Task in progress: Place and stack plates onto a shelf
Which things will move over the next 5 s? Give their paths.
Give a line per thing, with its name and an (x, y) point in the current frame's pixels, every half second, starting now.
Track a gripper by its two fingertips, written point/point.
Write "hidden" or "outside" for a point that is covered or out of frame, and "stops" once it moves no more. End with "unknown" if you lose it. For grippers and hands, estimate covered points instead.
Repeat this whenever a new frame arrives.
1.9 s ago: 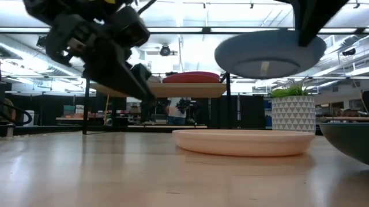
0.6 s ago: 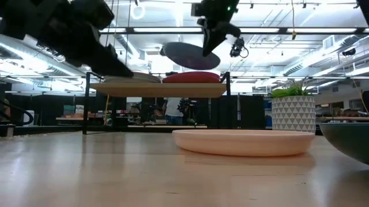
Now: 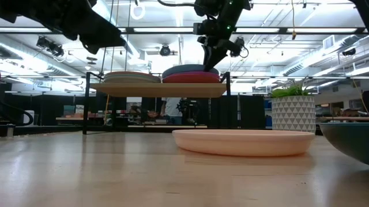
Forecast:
peach plate: (243, 143) (243, 143) (243, 143) (243, 143) (243, 143) (243, 143) (241, 142) (227, 141) (214, 139) (205, 137) (175, 63)
robot's left gripper: (125, 43)/(121, 34) (130, 36)/(128, 30) (132, 30)/(130, 23) (127, 39)/(122, 34) (141, 59)/(132, 53) (155, 87)/(139, 84) (179, 121)/(160, 124) (177, 134)/(173, 135) (182, 133)/(168, 138) (170, 138)/(170, 138) (147, 59)/(147, 59)
robot's right gripper: (206, 71)/(204, 70) (207, 62)/(205, 60) (215, 78)/(214, 75) (213, 52)/(212, 51) (231, 63)/(230, 65) (254, 63)/(252, 63) (265, 66)/(262, 67) (274, 54)/(271, 56) (276, 52)/(273, 54) (275, 52)/(272, 54) (278, 50)/(275, 52)

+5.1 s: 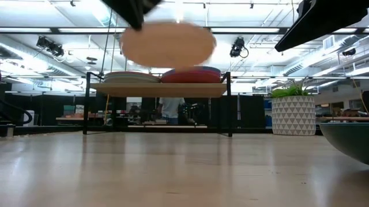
peach plate: (168, 45) (146, 62) (137, 70) (135, 73) (133, 75) stops
dark green plate: (353, 141) (353, 141) (353, 141) (353, 141) (353, 141) (353, 141) (353, 141) (349, 130) (340, 119) (281, 83) (210, 41)
robot's left gripper: (142, 34)/(142, 34) (137, 50)/(137, 50) (134, 72)/(134, 71) (145, 53)/(143, 50) (154, 31)/(143, 22) (116, 73)/(100, 68) (118, 73)/(102, 67) (119, 72)/(103, 67) (115, 74)/(99, 69) (124, 78)/(111, 72) (121, 82)/(108, 78)
robot's right gripper: (280, 49)/(277, 50) (280, 49)/(277, 50) (280, 49)/(277, 50) (281, 49)/(278, 51) (321, 76)/(311, 81) (344, 121)/(330, 123) (362, 119)/(341, 124) outside (354, 125)/(353, 125) (251, 59)/(251, 60) (215, 41)/(215, 41)

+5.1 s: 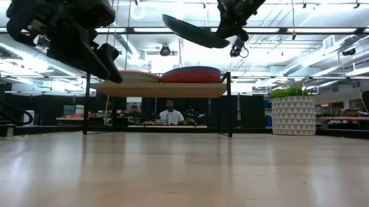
dark green plate: (196, 32) (188, 59) (191, 73) (191, 72) stops
robot's left gripper: (121, 81)/(108, 77) (114, 84)/(103, 79) (108, 88)/(97, 83) (108, 88)/(97, 83) (108, 82)/(95, 76) (108, 83)/(96, 77) (107, 85)/(94, 80) (107, 85)/(94, 80) (105, 83)/(90, 78) (100, 65)/(89, 61) (95, 62)/(85, 57)
robot's right gripper: (213, 40)/(213, 40) (205, 62)/(205, 63) (209, 72)/(211, 74) (211, 59)/(215, 63) (204, 71)/(207, 73) (201, 73)/(204, 75) (198, 75)/(202, 79) (199, 67)/(202, 71) (217, 53)/(220, 56) (245, 37)/(247, 43) (265, 38)/(264, 45)

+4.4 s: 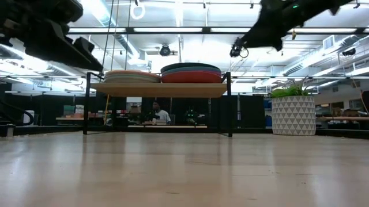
robot's left gripper: (102, 70)/(90, 66) (97, 56)/(87, 50) (95, 57)/(91, 54) (95, 50)/(92, 48) stops
robot's right gripper: (240, 42)/(242, 47) (261, 38)/(261, 45) (273, 46)/(272, 52) (276, 58)/(276, 65) stops

